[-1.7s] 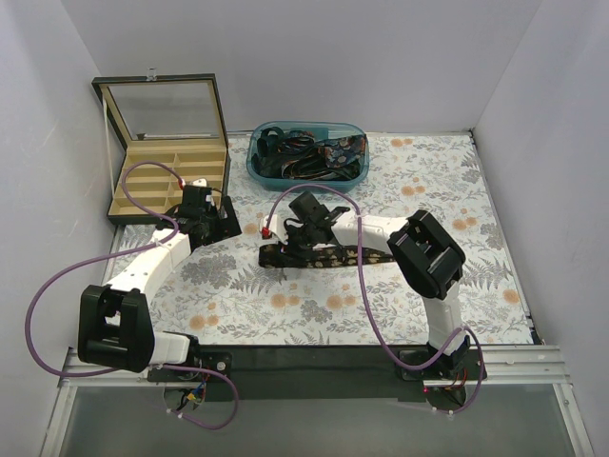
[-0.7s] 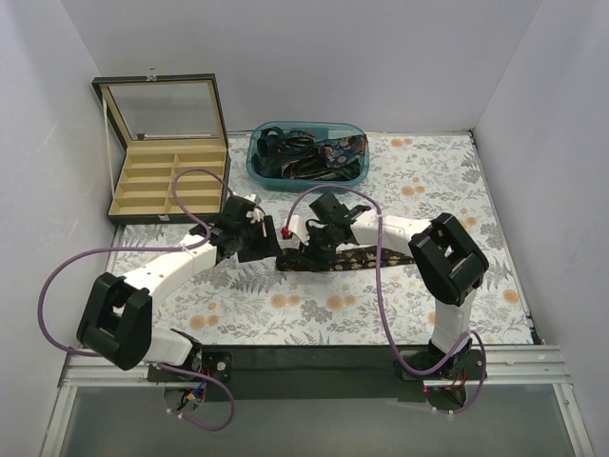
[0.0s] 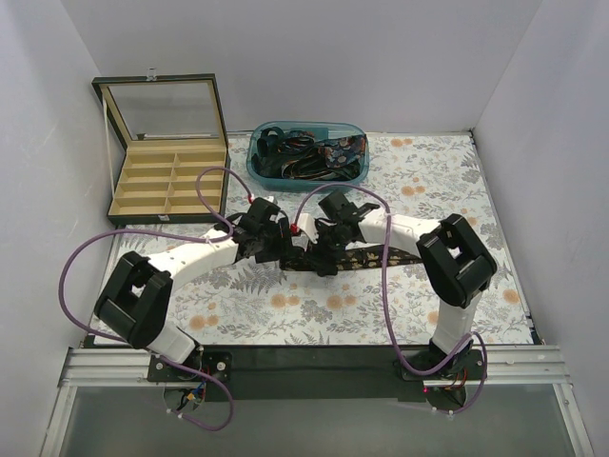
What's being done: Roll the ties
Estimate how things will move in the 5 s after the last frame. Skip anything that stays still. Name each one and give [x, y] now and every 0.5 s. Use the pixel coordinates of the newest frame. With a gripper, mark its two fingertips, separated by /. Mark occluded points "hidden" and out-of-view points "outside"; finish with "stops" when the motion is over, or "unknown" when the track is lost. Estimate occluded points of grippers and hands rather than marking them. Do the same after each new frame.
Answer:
robot's left gripper: [278, 258]/[295, 255] [283, 262]/[300, 259] [286, 263]/[304, 260] [284, 261]/[302, 259] [283, 260]/[303, 258] [283, 258]/[307, 257] [276, 256]/[303, 251] [280, 255]/[305, 247] [287, 258]/[307, 251] [294, 258]/[307, 254] [294, 257]/[302, 255]
robot's right gripper: [319, 274]/[323, 252] [316, 262]/[327, 246] [305, 249]/[319, 246] [301, 254]/[312, 252] [303, 250]/[310, 250] [303, 251]/[308, 252] [306, 251]/[310, 252] [308, 252]/[312, 253] [308, 253]/[312, 253] [309, 253]/[312, 254] [310, 250]/[316, 250]

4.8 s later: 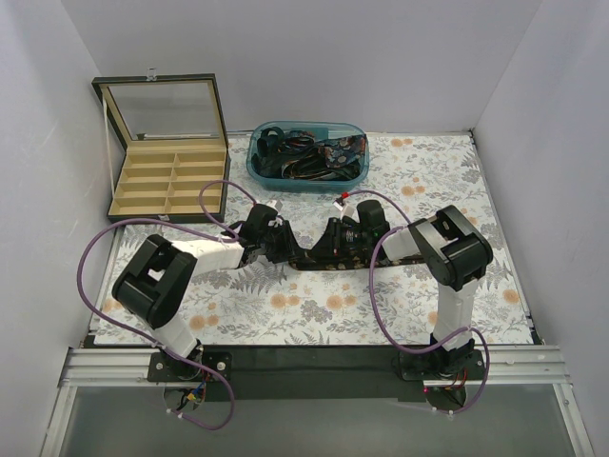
dark floral tie: [351, 259] [338, 256] [324, 254] [317, 252] [320, 252] stops
robot's left gripper: [297, 257]/[305, 255] [288, 258]/[297, 256] [265, 248]/[275, 247] [245, 246]/[255, 249] [257, 247]/[269, 253] [266, 249]/[286, 258] [273, 250]/[294, 258] [278, 247]/[303, 255] [271, 239]/[302, 243] [238, 252]/[266, 243] [250, 258]/[273, 249]
robot's right gripper: [309, 253]/[313, 253] [318, 247]/[328, 245] [337, 246]/[349, 242] [345, 244]/[359, 240] [353, 242]/[373, 236] [362, 245]/[384, 242] [362, 241]/[384, 238] [363, 235]/[386, 232] [355, 236]/[384, 231] [319, 240]/[340, 233] [288, 252]/[299, 250]

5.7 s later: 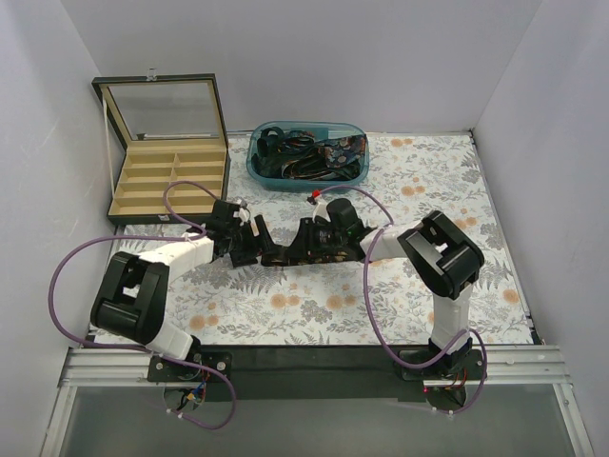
robot's left gripper: [257, 261]/[278, 251] [260, 258]/[281, 249] [261, 252]/[284, 246] [266, 254]/[283, 250] [273, 256]/[289, 251] [246, 245]/[274, 235] [213, 241]/[244, 228] [211, 240]/[241, 226] [216, 242]/[246, 229] [231, 252]/[258, 240] [252, 259]/[274, 249]
robot's right gripper: [284, 254]/[291, 253] [288, 253]/[293, 253] [288, 248]/[292, 248] [288, 248]/[292, 249] [294, 244]/[302, 242] [292, 249]/[305, 223] [278, 270]/[280, 241] [276, 266]/[276, 250] [274, 270]/[273, 254] [277, 245]/[285, 224] [285, 243]/[295, 239]

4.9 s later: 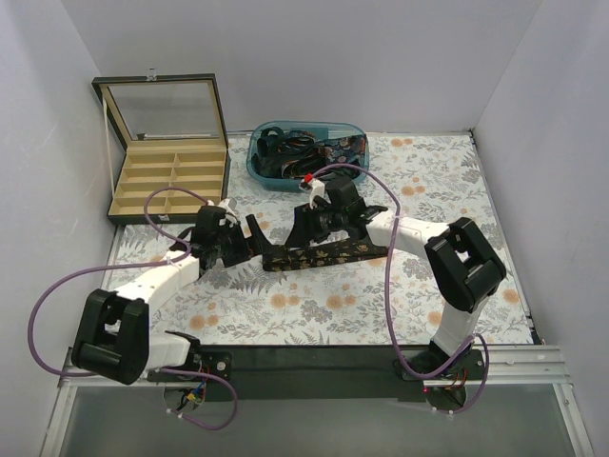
dark floral tie: [324, 254] [324, 254] [324, 254] [326, 254] [327, 254] [321, 253] [299, 250] [281, 248] [288, 246] [300, 244] [313, 241]
robot's left gripper: [250, 257]/[273, 248] [256, 261]/[275, 253] [259, 263]/[278, 254] [260, 263]/[284, 252] [269, 261]/[287, 252] [271, 258]/[280, 253] [238, 253]/[250, 251] [225, 250]/[238, 252] [240, 249]/[261, 257] [260, 245]/[284, 253] [272, 241]/[297, 248]
robot's right gripper: [286, 244]/[296, 239] [284, 248]/[292, 246] [286, 250]/[290, 250] [290, 250]/[294, 249] [291, 251]/[294, 250] [296, 252]/[304, 250] [328, 240]/[348, 233] [339, 244]/[361, 236] [341, 243]/[363, 235] stops

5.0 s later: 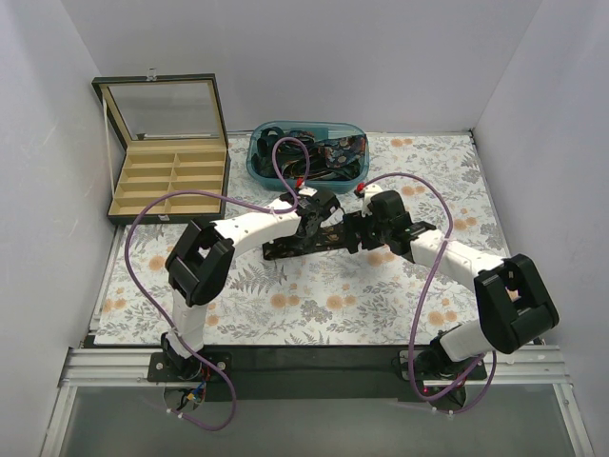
dark floral tie: [313, 241] [316, 240] [314, 241] [312, 242] [312, 241] [315, 240] [323, 237] stops
robot's left gripper: [272, 241]/[298, 248] [281, 237]/[308, 244] [289, 240]/[317, 245] [290, 211]/[321, 212] [242, 244]/[262, 238] [254, 245]/[271, 241] [264, 242]/[281, 239] [265, 242]/[286, 237] [270, 247]/[294, 238] [273, 237]/[296, 230] [268, 232]/[290, 226]
robot's right gripper: [345, 243]/[367, 236] [347, 240]/[369, 232] [345, 237]/[366, 227] [335, 232]/[356, 215] [289, 235]/[303, 213] [283, 233]/[297, 212] [289, 231]/[303, 216] [300, 234]/[312, 225] [304, 237]/[315, 229] [305, 237]/[317, 227] [294, 234]/[304, 209]

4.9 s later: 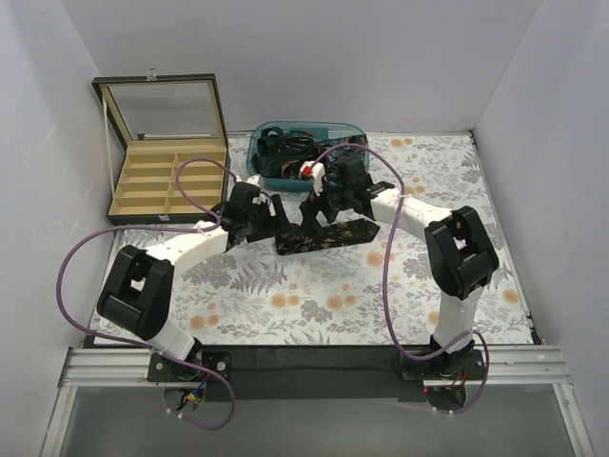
dark floral tie: [325, 237] [324, 237] [322, 239] [321, 240] [321, 243] [321, 246] [318, 248] [320, 248] [322, 247] [327, 246] [329, 246]
robot's left gripper: [270, 234]/[291, 228] [232, 223]/[255, 215] [212, 232]/[235, 223] [212, 232]/[236, 223] [216, 232]/[239, 224] [220, 234]/[243, 226] [221, 234]/[243, 226] [226, 236]/[248, 229] [257, 243]/[271, 240] [276, 250]/[287, 248] [287, 251]/[297, 249]
robot's right gripper: [299, 231]/[311, 209] [277, 247]/[278, 216] [285, 258]/[284, 232] [285, 254]/[284, 243] [287, 260]/[286, 245] [282, 265]/[280, 244] [277, 266]/[276, 255] [277, 269]/[276, 251] [285, 246]/[293, 229] [300, 244]/[312, 238] [296, 244]/[306, 241]

